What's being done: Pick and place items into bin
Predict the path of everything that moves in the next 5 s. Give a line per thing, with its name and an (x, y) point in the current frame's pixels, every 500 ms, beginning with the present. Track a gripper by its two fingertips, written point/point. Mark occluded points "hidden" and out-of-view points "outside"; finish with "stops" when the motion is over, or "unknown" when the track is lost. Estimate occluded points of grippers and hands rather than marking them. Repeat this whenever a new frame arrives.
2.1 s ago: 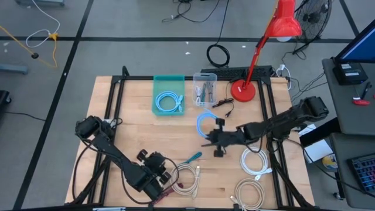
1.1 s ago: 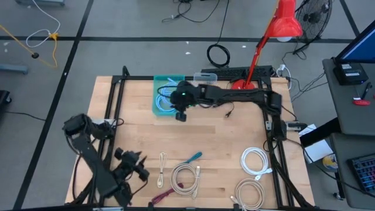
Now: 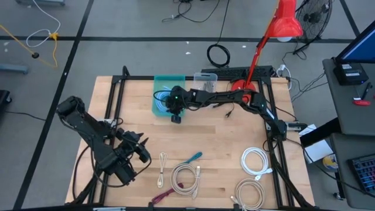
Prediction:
robot's left gripper: (142, 132)/(147, 137) (142, 132)/(147, 136) (140, 131)/(145, 135) (140, 130)/(145, 134) (150, 139)/(154, 144) (160, 145)/(163, 151) (162, 147)/(164, 152) (172, 151)/(174, 157) (178, 160)/(179, 166) (177, 164)/(178, 169) (175, 166)/(177, 172)
robot's right gripper: (167, 109)/(167, 108) (166, 113)/(166, 112) (165, 113)/(165, 106) (189, 138)/(186, 130) (219, 183)/(217, 174) (220, 183)/(218, 174) (207, 161)/(206, 152) (204, 145)/(203, 137) (206, 149)/(204, 141) stops

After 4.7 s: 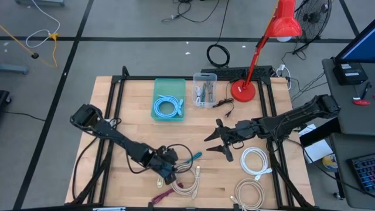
beige coiled cable: (185, 180) (185, 180) (186, 181) (186, 181) (186, 182) (186, 181) (186, 181) (187, 181) (189, 179) (190, 166) (192, 153)
robot's left gripper: (176, 164)/(178, 170) (178, 169)/(179, 175) (182, 171)/(183, 177) (180, 167)/(180, 174) (185, 166)/(183, 172) (188, 165)/(187, 171) (190, 168)/(188, 174) (191, 167)/(189, 173) (191, 166)/(189, 172) (187, 163)/(187, 163) (185, 140)/(185, 140)

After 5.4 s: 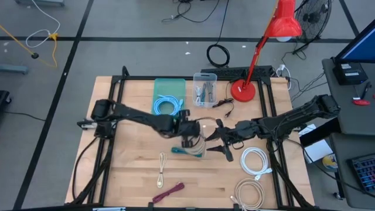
beige coiled cable: (193, 142) (196, 136) (199, 129) stops
teal cable bundle: (186, 152) (186, 152) (186, 152) (186, 152) (186, 152) (186, 152) (187, 151) (189, 140) (193, 137) (194, 141) (195, 141)
robot's left gripper: (194, 126)/(194, 126) (198, 116)/(198, 117) (197, 116)/(198, 121) (189, 136)/(189, 142) (184, 147)/(183, 152) (183, 149)/(183, 155) (183, 154)/(183, 155) (185, 138)/(185, 139) (191, 138)/(191, 138) (191, 141)/(191, 142) (193, 141)/(193, 142)
robot's right gripper: (206, 149)/(204, 141) (206, 148)/(204, 140) (206, 148)/(204, 140) (206, 148)/(204, 140) (206, 148)/(204, 140) (206, 148)/(204, 140) (206, 148)/(205, 140) (205, 147)/(203, 139) (196, 145)/(194, 136) (197, 148)/(195, 139) (196, 147)/(195, 140)

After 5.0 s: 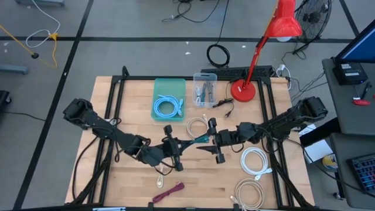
teal cable bundle: (195, 141) (196, 128) (197, 108) (201, 88) (204, 91) stops
robot's left gripper: (193, 141)/(193, 142) (192, 149)/(192, 152) (180, 161)/(181, 165) (176, 169)/(176, 173) (176, 171)/(177, 175) (174, 173)/(175, 177) stops
robot's right gripper: (196, 148)/(195, 140) (195, 144)/(195, 143) (193, 127)/(193, 127) (203, 80)/(203, 80) (204, 77)/(205, 77) (205, 83)/(205, 82) (210, 83)/(210, 83) (211, 86)/(212, 86) (210, 86)/(211, 85) (207, 85)/(211, 84) (206, 88)/(208, 88)

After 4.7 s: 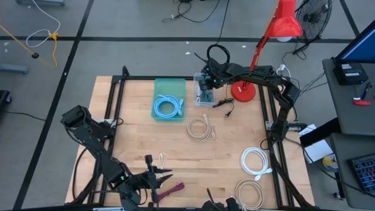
robot's left gripper: (172, 171)/(173, 175) (172, 171)/(173, 175) (172, 171)/(172, 175) (172, 172)/(172, 176) (171, 172)/(172, 176) (165, 179)/(165, 183) stops
robot's right gripper: (208, 85)/(211, 85) (201, 97)/(201, 96) (190, 125)/(190, 125) (206, 172)/(206, 172) (229, 193)/(229, 193) (220, 189)/(220, 189) (210, 187)/(210, 187) (230, 173)/(231, 170) (246, 163)/(250, 158) (244, 169)/(249, 162) (246, 168)/(250, 164)

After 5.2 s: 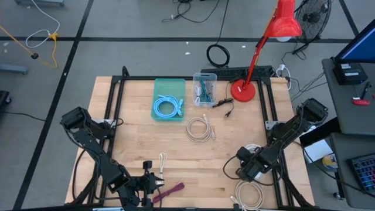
white coiled cable: (254, 159) (229, 151) (205, 124) (185, 104) (172, 96) (167, 96) (169, 97) (172, 96) stops
robot's left gripper: (165, 181)/(165, 185) (167, 174)/(167, 177) (166, 172)/(167, 176) (160, 177)/(161, 181) (156, 180)/(156, 184) (158, 174)/(159, 177) (156, 176)/(157, 179) (154, 177)/(155, 181) stops
robot's right gripper: (247, 166)/(248, 165) (228, 164)/(229, 164) (198, 133)/(198, 133) (182, 103)/(182, 103) (169, 100)/(169, 100) (163, 100)/(163, 100) (167, 99)/(167, 99) (168, 102)/(168, 101) (165, 99)/(168, 94) (168, 101)/(169, 95) (185, 156)/(185, 148)

